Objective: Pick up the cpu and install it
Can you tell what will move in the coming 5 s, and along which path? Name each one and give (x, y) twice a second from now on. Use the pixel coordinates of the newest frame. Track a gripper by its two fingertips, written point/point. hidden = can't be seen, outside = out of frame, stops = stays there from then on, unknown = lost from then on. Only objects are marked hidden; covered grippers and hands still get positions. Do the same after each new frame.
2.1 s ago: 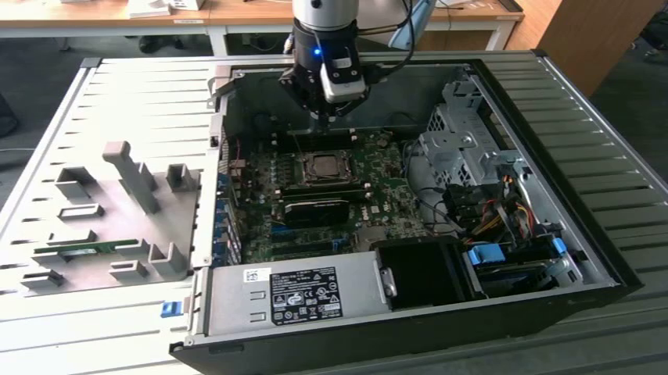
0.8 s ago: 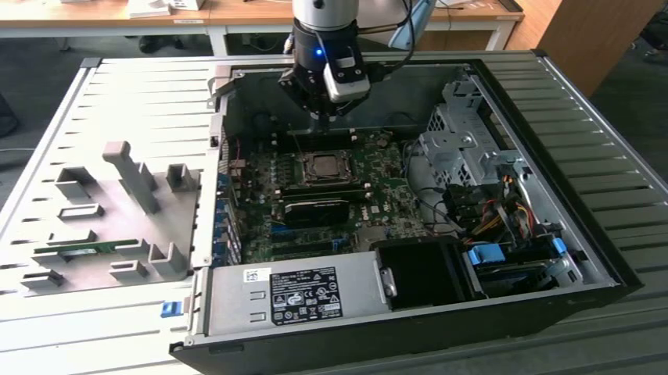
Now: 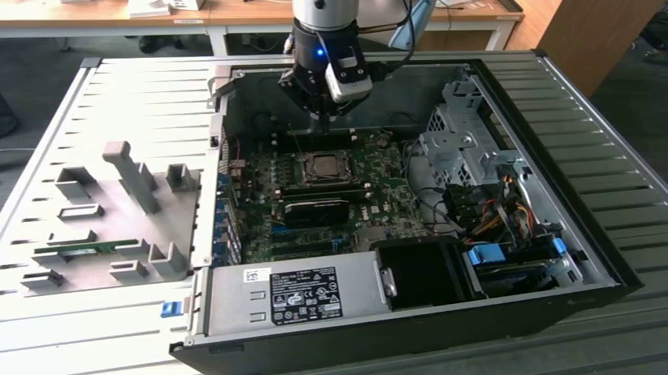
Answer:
gripper: (327, 136)/(326, 136) (327, 136)/(326, 136) (326, 136)/(326, 136) (326, 136)/(326, 136) (326, 136)/(326, 136) (322, 136)/(322, 136) (317, 137)/(317, 137) (314, 139)/(313, 139) (309, 139)/(309, 139) (302, 140)/(302, 140) (299, 141)/(299, 141)

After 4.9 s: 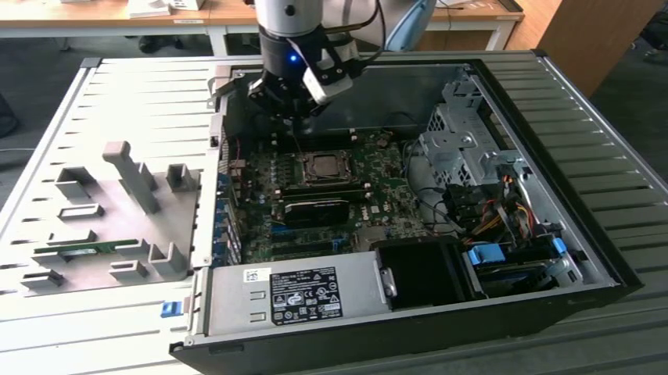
gripper: (300, 141)/(299, 141) (297, 141)/(297, 141) (294, 142)/(294, 142) (291, 143)/(291, 143) stops

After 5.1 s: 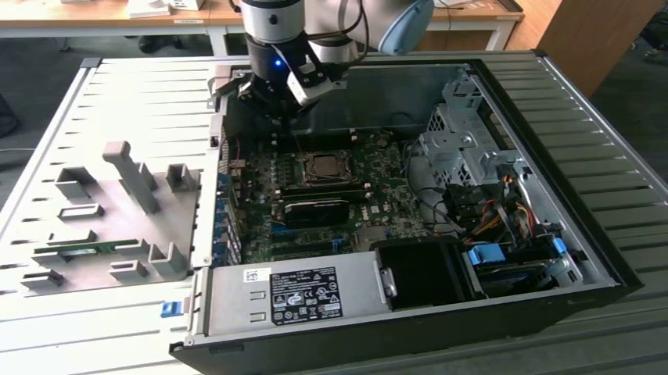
metal CPU socket lever: (297, 145) (299, 144) (301, 144) (306, 144) (312, 145) (318, 146) stops
gripper: (288, 140)/(288, 140) (292, 140)/(292, 140) (296, 140)/(296, 140) (302, 140)/(302, 140) (303, 139)/(303, 139) (303, 135)/(302, 135) (304, 138)/(304, 138) (309, 140)/(309, 140) (313, 142)/(313, 142) stops

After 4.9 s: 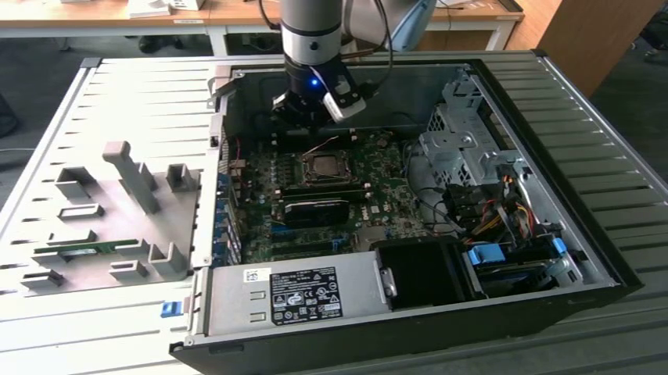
gripper: (316, 145)/(315, 145) (319, 146)/(318, 146) (321, 146)/(320, 146) (323, 146)/(322, 147) (326, 147)/(325, 147) (328, 148)/(328, 148) (329, 149)/(329, 149) (331, 151)/(330, 151) stops

